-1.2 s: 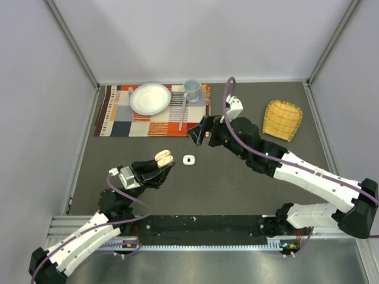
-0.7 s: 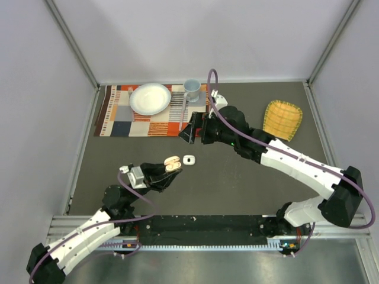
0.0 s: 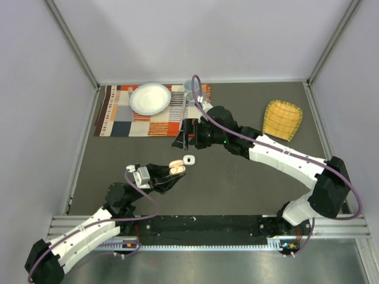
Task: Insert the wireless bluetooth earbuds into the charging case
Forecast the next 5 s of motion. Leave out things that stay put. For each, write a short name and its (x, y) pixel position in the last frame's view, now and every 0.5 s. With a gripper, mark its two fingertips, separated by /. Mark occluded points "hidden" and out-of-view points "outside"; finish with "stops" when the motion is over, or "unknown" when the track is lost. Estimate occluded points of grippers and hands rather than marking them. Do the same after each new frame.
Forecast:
pink earbud charging case: (177, 167) (177, 166) (176, 164) (175, 163) (174, 162) (177, 160) (181, 158) (190, 163) (193, 166) (192, 168) (192, 172)
robot's left gripper: (183, 167)/(185, 172) (183, 165)/(185, 171) (181, 162)/(183, 167) (180, 160)/(183, 165) (178, 159)/(181, 163) (176, 160)/(180, 163) (184, 160)/(187, 162) (194, 164)/(197, 165) (197, 171)/(200, 171) (195, 174)/(198, 173) (196, 177)/(199, 176)
robot's right gripper: (172, 145)/(189, 142) (172, 149)/(187, 145) (171, 152)/(186, 148) (171, 153)/(187, 148) (179, 150)/(196, 146) (201, 140)/(221, 143) (206, 142)/(226, 146) (208, 142)/(227, 145) stops

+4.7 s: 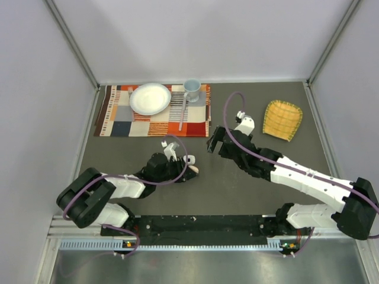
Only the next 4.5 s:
robot's left gripper: (195, 174)/(198, 174) (195, 178)/(198, 178) (195, 179)/(198, 178) (195, 180)/(197, 178) (190, 179)/(194, 178) (187, 181)/(191, 180) (169, 174)/(173, 173) (145, 171)/(162, 166) (129, 151)/(147, 143) (125, 151)/(142, 142)
robot's right gripper: (208, 142)/(228, 146) (209, 141)/(229, 146) (212, 143)/(231, 149) (214, 143)/(232, 150) (213, 144)/(231, 151) (212, 145)/(231, 152) (203, 152)/(223, 155) (229, 137)/(249, 135) (260, 134)/(280, 140) (266, 137)/(287, 140)

